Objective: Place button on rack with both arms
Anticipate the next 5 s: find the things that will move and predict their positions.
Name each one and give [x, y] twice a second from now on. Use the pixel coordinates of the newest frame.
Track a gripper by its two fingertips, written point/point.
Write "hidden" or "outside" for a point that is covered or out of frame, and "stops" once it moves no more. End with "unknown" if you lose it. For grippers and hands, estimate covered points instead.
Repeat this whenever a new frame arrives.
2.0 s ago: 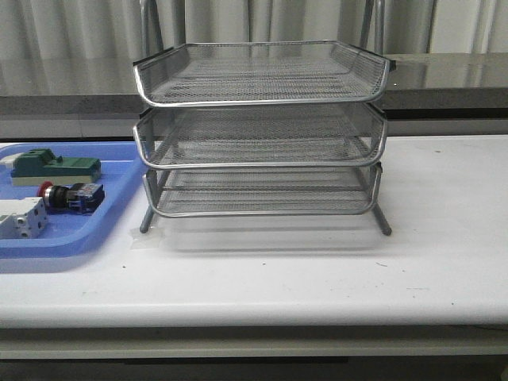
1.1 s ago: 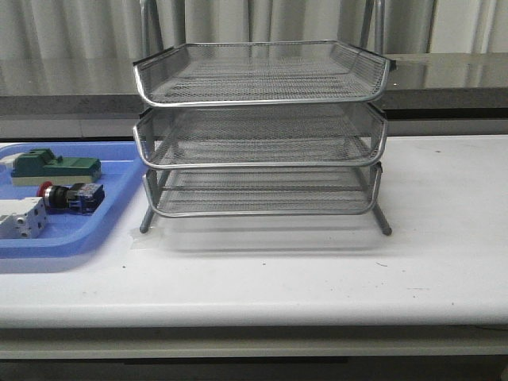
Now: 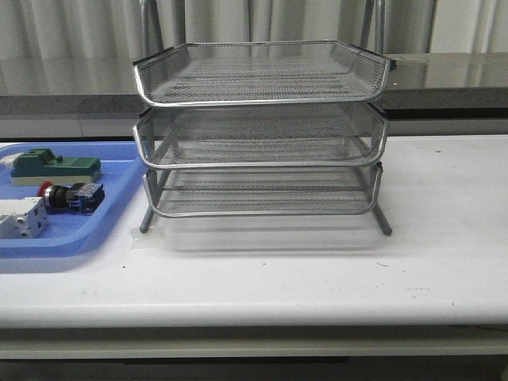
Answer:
silver wire mesh tray: [261, 135] [261, 135] [261, 135] [261, 135] [261, 136] [261, 137] [261, 151] [266, 174] [264, 179] stops
robot's right gripper: outside outside [421, 98]/[456, 129] [369, 130]/[397, 157] [341, 146]/[365, 172] [349, 158]/[356, 165] [367, 196]/[375, 205] [410, 238]/[420, 248] [407, 242]/[441, 271] [435, 190]/[475, 215] outside

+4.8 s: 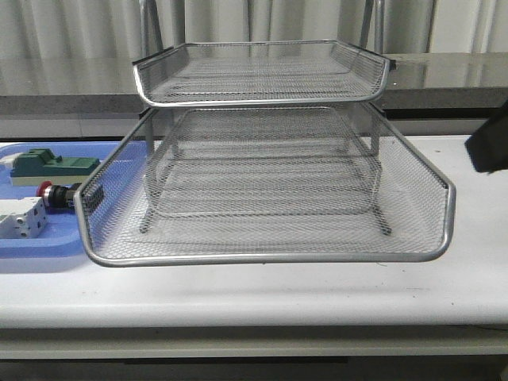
robot's right gripper: [477, 166]/outside outside outside stops

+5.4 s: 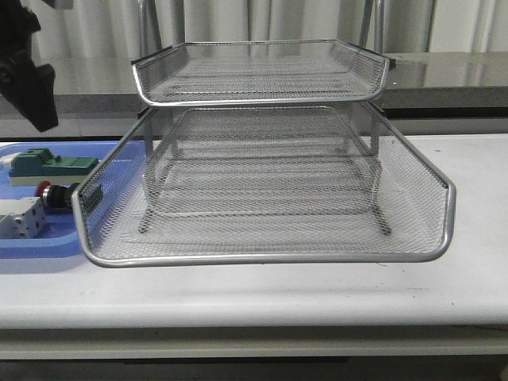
red push button switch: [71, 197] [71, 197] [71, 197] [71, 197] [71, 197] [71, 186] [69, 161] [56, 78] [53, 2] [141, 2] [231, 103]
robot's left gripper: [25, 102]/[46, 126] [59, 145]/[60, 171] [70, 171]/[69, 198] [80, 178]/[80, 206] [83, 196]/[82, 224] [83, 200]/[83, 218] [84, 172]/[84, 183] [71, 84]/[76, 93] outside outside [265, 103]/[274, 113]

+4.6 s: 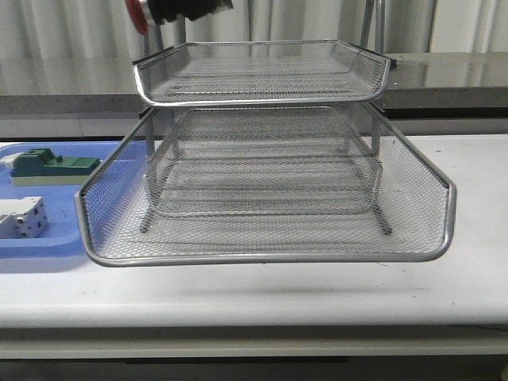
red push button switch: [179, 8] [244, 126] [247, 165] [256, 178] stops
robot's left gripper: [200, 0]/[206, 7] [268, 130]/[276, 141] [270, 174]/[279, 186] [268, 170]/[283, 191] [251, 63]/[270, 76] outside outside outside outside stops

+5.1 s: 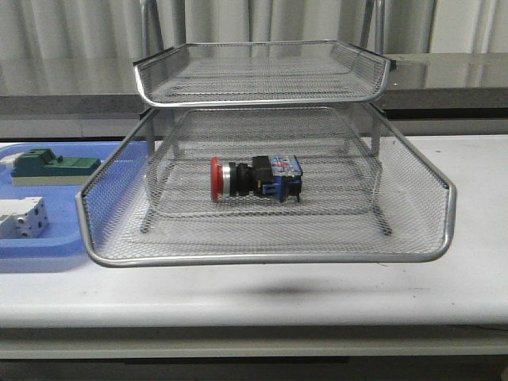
red push button switch: [256, 178] [256, 178] [256, 178] [256, 178] [256, 178] [256, 178] [256, 178] [256, 178] [259, 173] [253, 150] [244, 132]
silver wire mesh tray: [264, 179] [264, 179] [264, 179] [264, 179] [264, 179] [264, 179] [264, 179] [264, 179] [267, 175] [263, 148] [262, 139]
robot's right gripper: outside outside outside outside outside [449, 293]/[449, 293] [398, 300]/[398, 300] [381, 314]/[381, 314] [366, 314]/[366, 314] [337, 241]/[337, 241] [331, 199]/[331, 199]

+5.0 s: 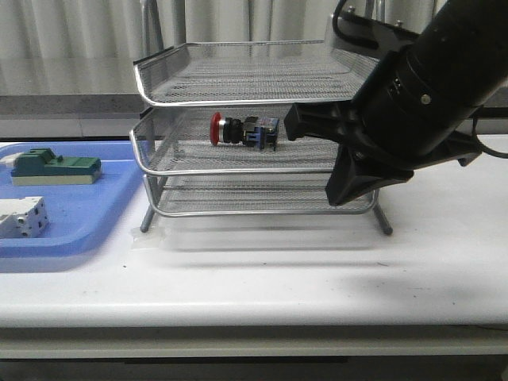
robot's right gripper: [331, 199]/[331, 199] [336, 168]/[336, 168] [481, 53]/[481, 53] outside outside outside outside outside outside stops

